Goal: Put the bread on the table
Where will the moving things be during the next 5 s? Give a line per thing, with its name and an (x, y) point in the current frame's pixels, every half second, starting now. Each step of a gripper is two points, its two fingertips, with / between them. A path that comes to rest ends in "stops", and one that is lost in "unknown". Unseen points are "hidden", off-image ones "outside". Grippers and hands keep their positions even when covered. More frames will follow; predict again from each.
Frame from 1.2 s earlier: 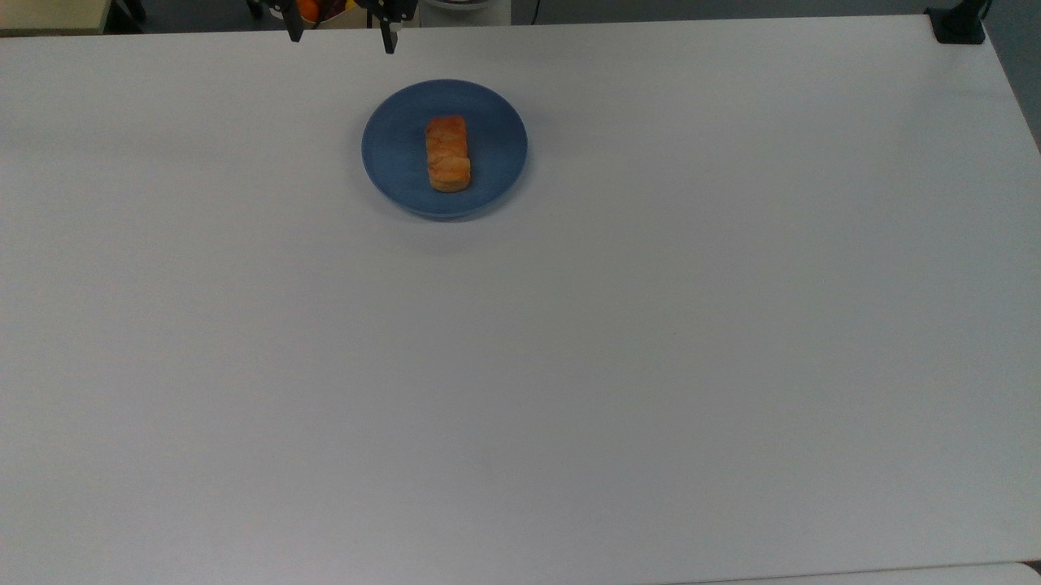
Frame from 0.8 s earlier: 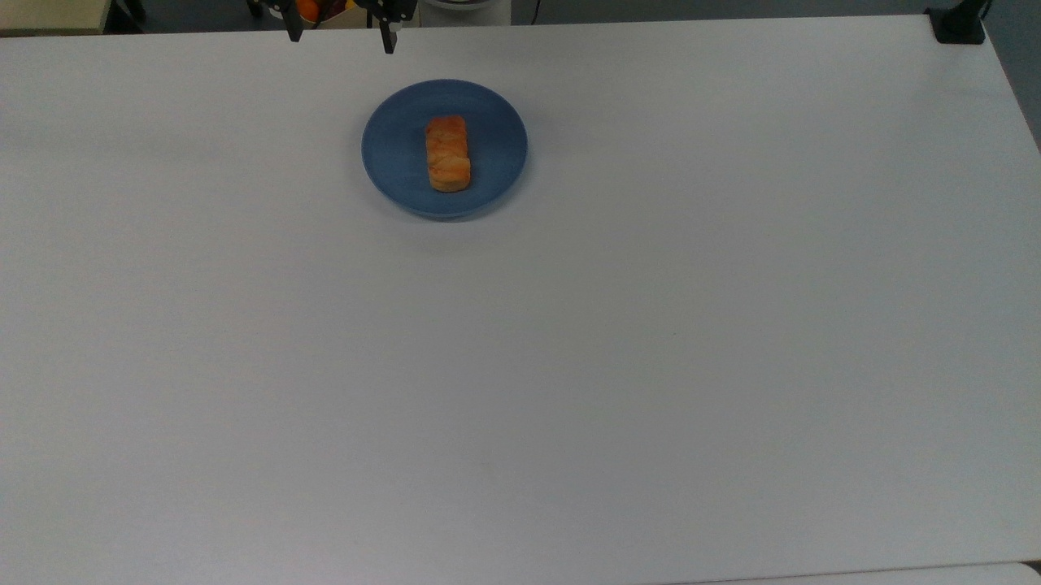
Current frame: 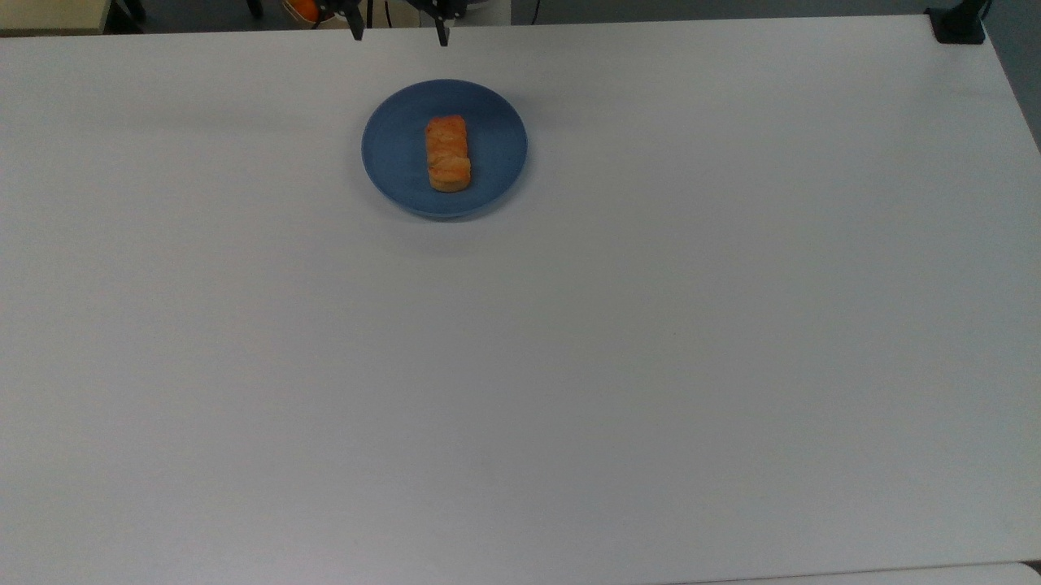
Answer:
orange-brown bread: (447, 153) (447, 153) (447, 153) (447, 153) (447, 153) (454, 153) (452, 134) (387, 99) (290, 60) (169, 87) (125, 137)
gripper: (363, 36)/(441, 40) (416, 92)/(485, 94) (424, 135)/(489, 138) (426, 142)/(490, 144) (429, 146)/(485, 147) (441, 150)/(470, 150) (448, 141)/(458, 141) (405, 78)/(414, 78) (288, 53)/(298, 53) (148, 81)/(158, 81) (126, 140)/(134, 142)

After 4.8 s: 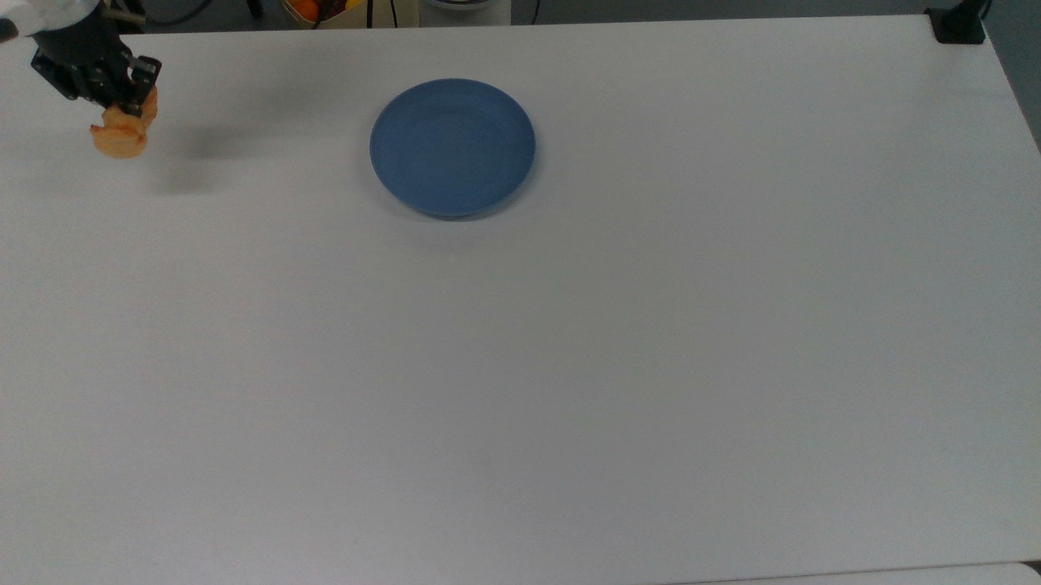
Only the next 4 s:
orange-brown bread: (125, 120) (125, 157) (119, 155) (110, 152) stops
gripper: (126, 118)/(135, 119) (124, 155)/(133, 156) (120, 152)/(129, 153) (95, 146)/(147, 152) (81, 140)/(148, 148) (50, 114)/(119, 135) (143, 67)/(221, 87) (327, 42)/(411, 55) (325, 41)/(408, 54)

